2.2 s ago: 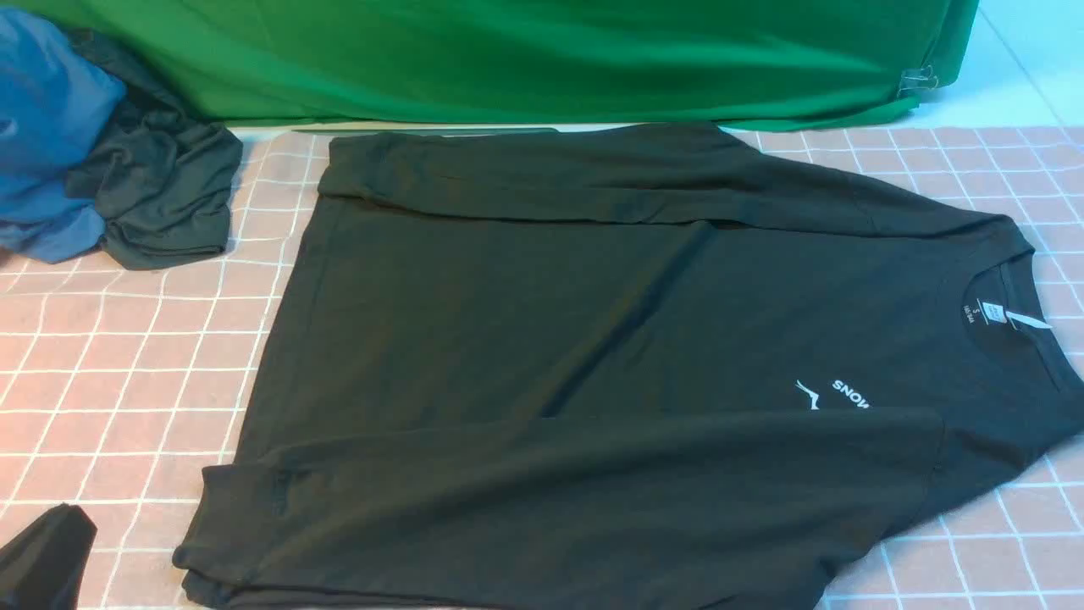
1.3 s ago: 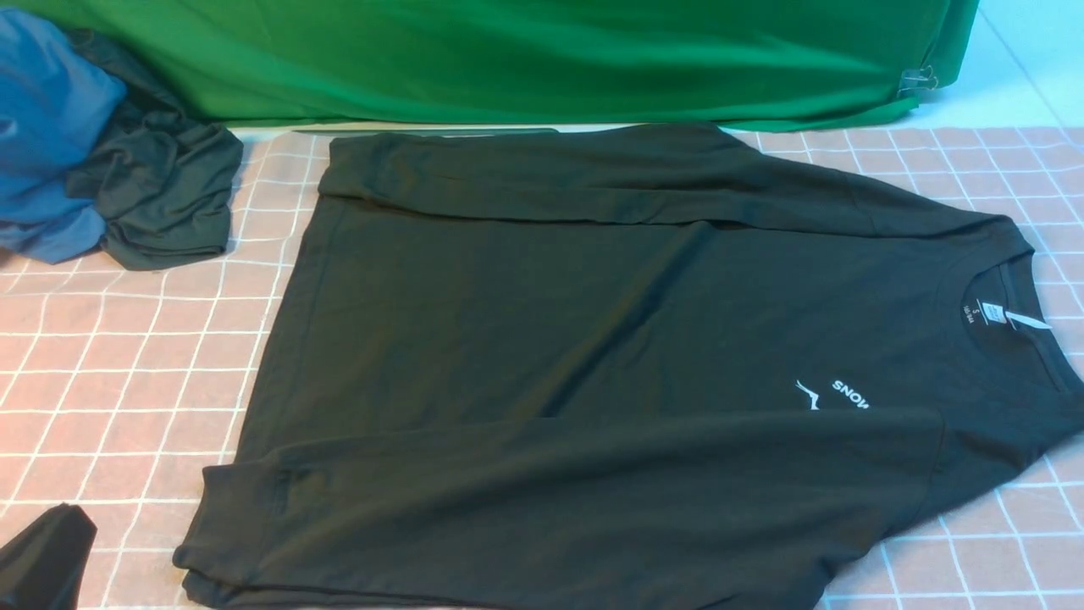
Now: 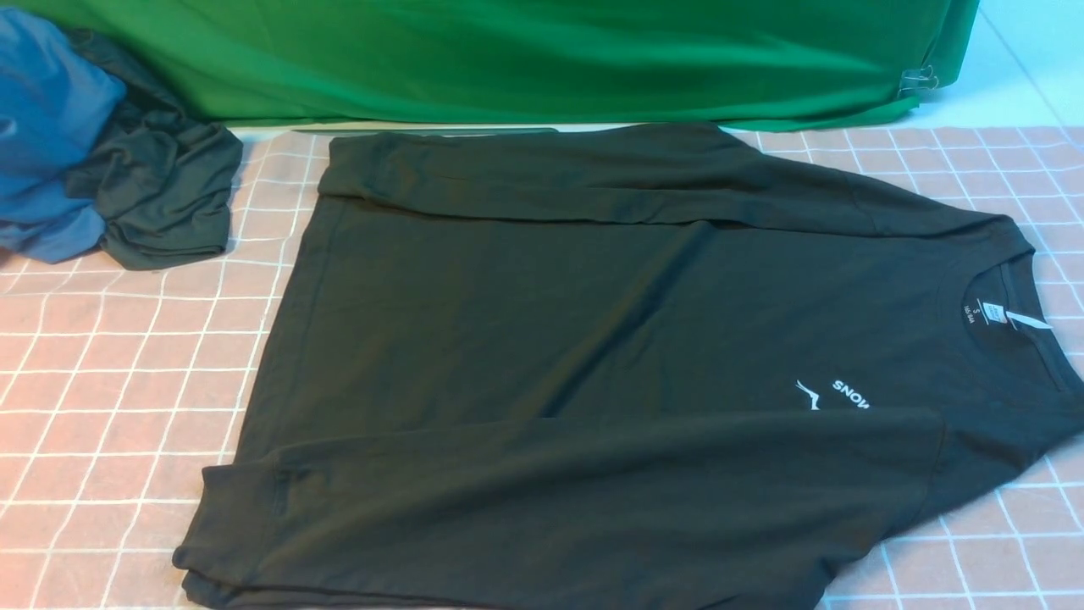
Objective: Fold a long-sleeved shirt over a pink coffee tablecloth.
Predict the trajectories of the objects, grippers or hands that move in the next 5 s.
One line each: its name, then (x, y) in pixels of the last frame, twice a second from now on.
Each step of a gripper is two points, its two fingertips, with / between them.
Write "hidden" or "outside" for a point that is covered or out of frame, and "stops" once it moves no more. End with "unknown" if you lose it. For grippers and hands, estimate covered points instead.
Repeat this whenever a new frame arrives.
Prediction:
robot's left gripper: outside outside (176, 495)/(178, 494) (76, 481)/(78, 479) outside outside outside outside stops
robot's right gripper: outside outside outside (691, 312)/(694, 307) (426, 365)/(430, 356) (282, 466)/(301, 407) (273, 480)/(293, 423) (287, 466)/(290, 457) (299, 386)/(301, 380) (371, 261)/(374, 256) (366, 255)/(370, 251)

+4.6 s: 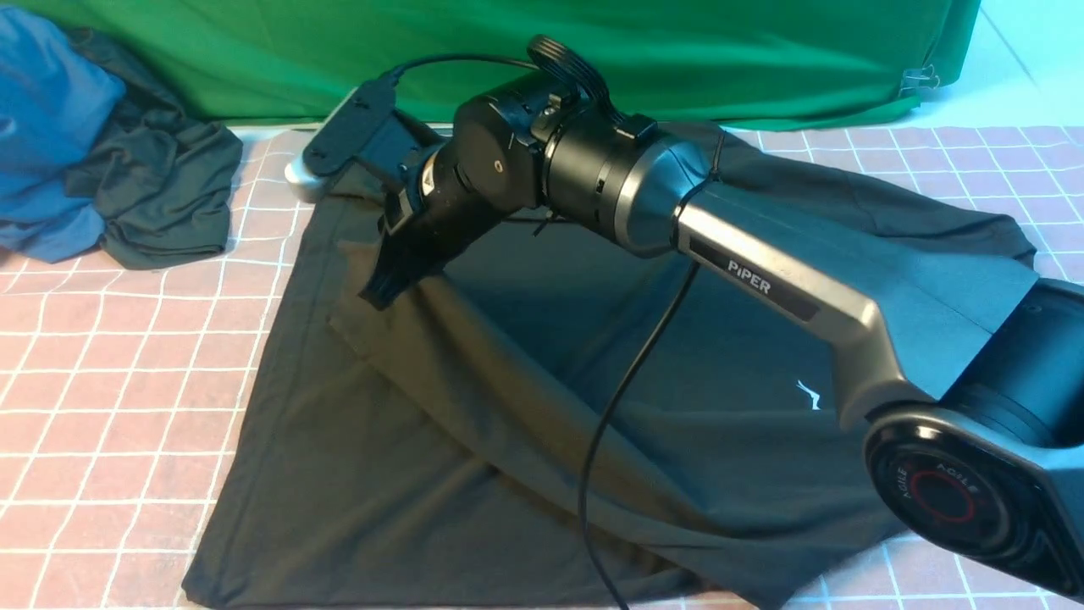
robot's left gripper: outside outside (175, 396)/(177, 395) (292, 265)/(308, 258) (310, 287)/(376, 280) (333, 313)/(382, 308) (317, 302)/(323, 302) (281, 315)/(287, 316) (249, 351)/(256, 352) (243, 357)/(250, 357) (230, 358)/(237, 358)
robot's right gripper: (385, 252)/(389, 247) (362, 259)/(371, 249) (520, 213)/(550, 183) (716, 190)/(720, 187) (743, 185)/(747, 181) (733, 168)/(737, 164) (733, 170)/(737, 167) (711, 312)/(729, 289) (627, 443)/(651, 401) (614, 412)/(638, 370) (621, 439)/(643, 401)

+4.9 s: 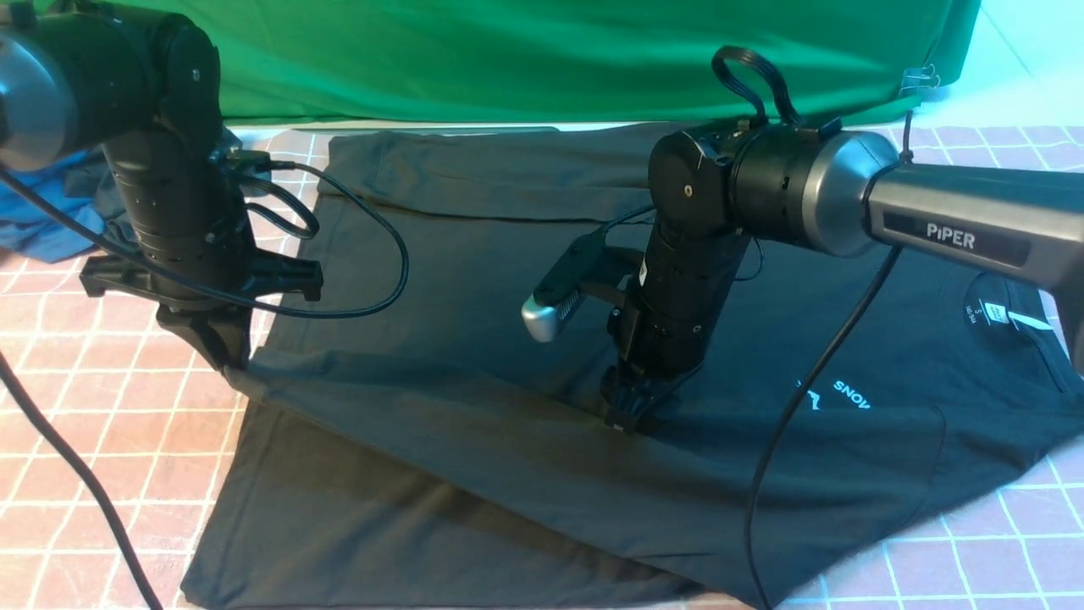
robot's left gripper: (230, 358)/(237, 358) (230, 357)/(237, 358) (255, 306)/(261, 306) (257, 297)/(265, 297) (233, 247)/(301, 244) (277, 306)/(342, 306) (304, 310)/(332, 313) (306, 271)/(311, 272) (317, 216)/(322, 217) (298, 209)/(321, 212) (292, 122)/(346, 113)
robot's right gripper: (622, 440)/(645, 400) (642, 390)/(645, 385) (656, 354)/(660, 349) (647, 378)/(671, 355) (648, 390)/(680, 360) (648, 390)/(681, 360) (647, 387)/(679, 358) (648, 387)/(680, 358) (673, 362)/(705, 330) (682, 371)/(716, 340) (689, 346)/(725, 314)

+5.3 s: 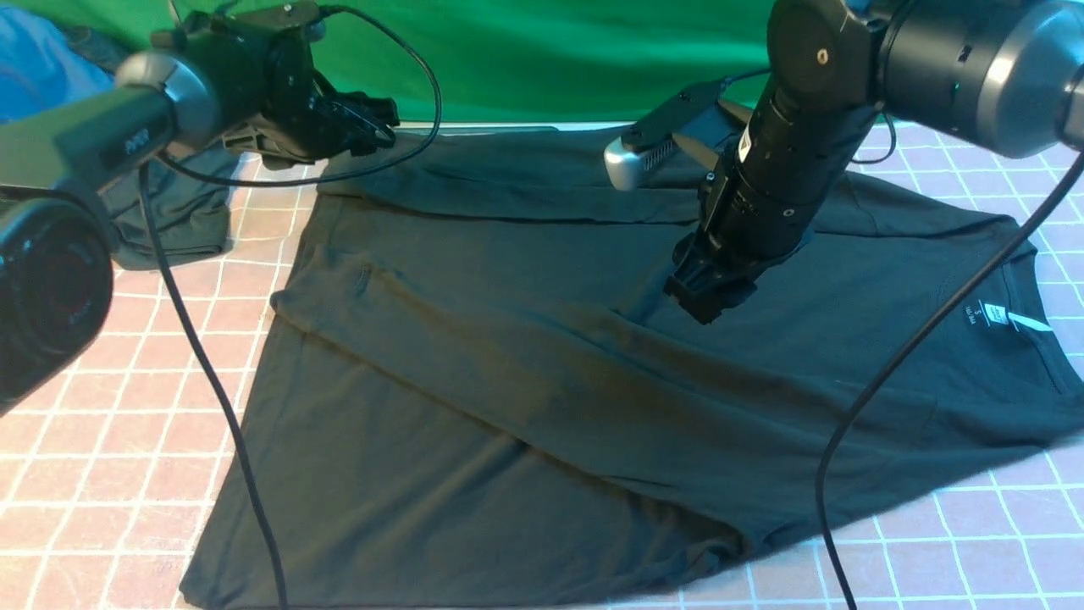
robot's left gripper: (317, 150)/(367, 142) (318, 176)/(365, 167) (335, 175)/(338, 175) (321, 123)/(322, 123) (308, 184)/(349, 178) (326, 185)/(355, 180) (334, 162)/(338, 162) (327, 154)/(331, 153) (336, 96)/(340, 95) (336, 69)/(340, 67) (341, 133)/(345, 132)
robot's right gripper: (693, 313)/(731, 280) (691, 300)/(730, 267) (691, 300)/(730, 267) (691, 300)/(730, 267) (690, 298)/(728, 265) (686, 293)/(725, 261) (683, 288)/(722, 255) (680, 284)/(720, 252) (687, 292)/(725, 259) (731, 293)/(768, 256) (787, 282)/(827, 248)

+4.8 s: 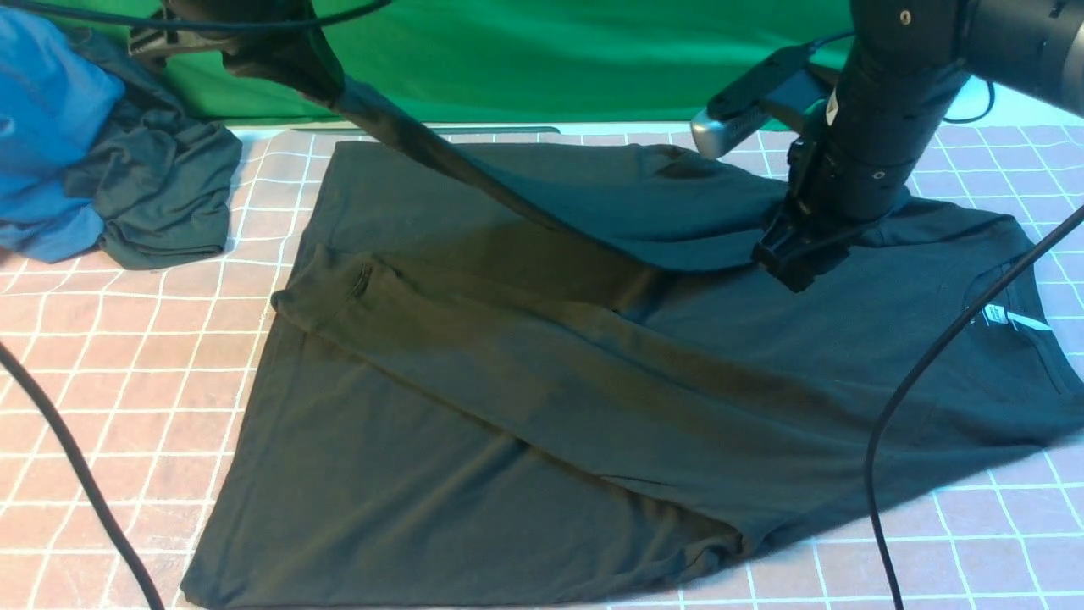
robot's left gripper: (328, 78)/(333, 76) (314, 254)/(319, 253) (303, 340)/(307, 339) (297, 350)/(310, 347) (314, 241)/(356, 229) (411, 203)/(449, 190) (419, 192)/(457, 180) (417, 195)/(456, 183) (417, 203)/(455, 192) (415, 212)/(454, 202) (393, 233)/(434, 225)
robot's right gripper: (782, 280)/(822, 247) (785, 278)/(825, 244) (782, 273)/(821, 240) (785, 255)/(826, 222) (866, 186)/(912, 175) (802, 217)/(841, 205) (765, 235)/(805, 213) (766, 248)/(801, 228) (791, 223)/(795, 221) (799, 249)/(814, 242) (801, 148)/(834, 135)

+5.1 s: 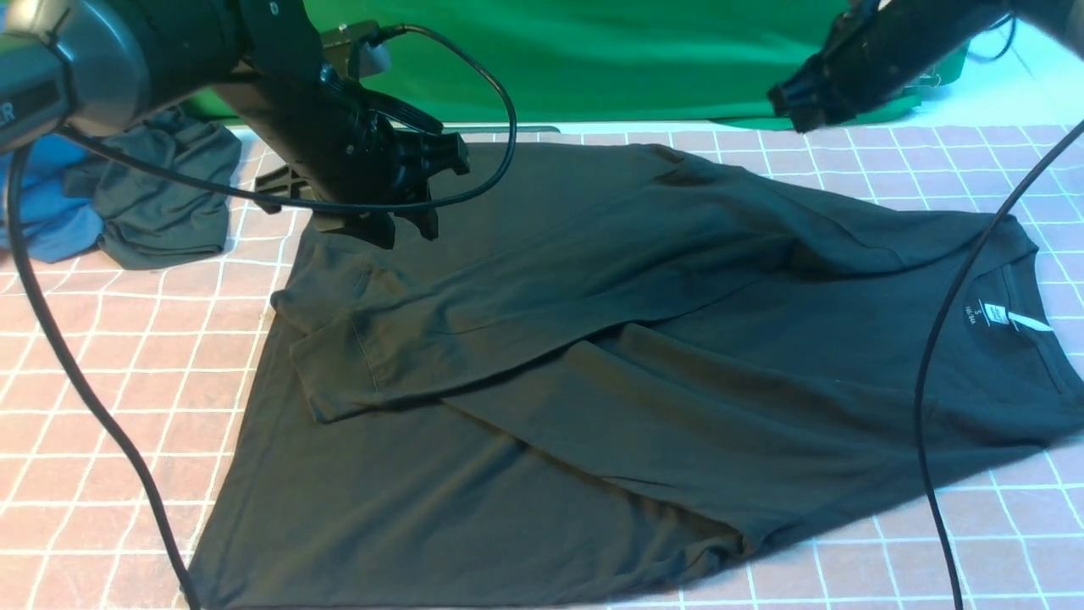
robot's left gripper: (393, 233)/(434, 226) (383, 272)/(424, 266) (387, 391)/(427, 389) (374, 373)/(429, 391) (375, 392)/(422, 414) (370, 404)/(375, 407) (355, 392)/(360, 395) (342, 378)/(358, 385) (251, 327)/(299, 336) (196, 567)/(220, 560) (144, 561)/(173, 546)
robot's right gripper: (793, 125)/(803, 122) (734, 241)/(738, 240) (735, 220)/(739, 219) (736, 215)/(740, 214) (736, 215)/(740, 214) (735, 214)/(739, 213) (738, 224)/(742, 223) (754, 240)/(758, 238) (874, 154)/(879, 151) (975, 349)/(982, 346) (955, 346)/(961, 343)

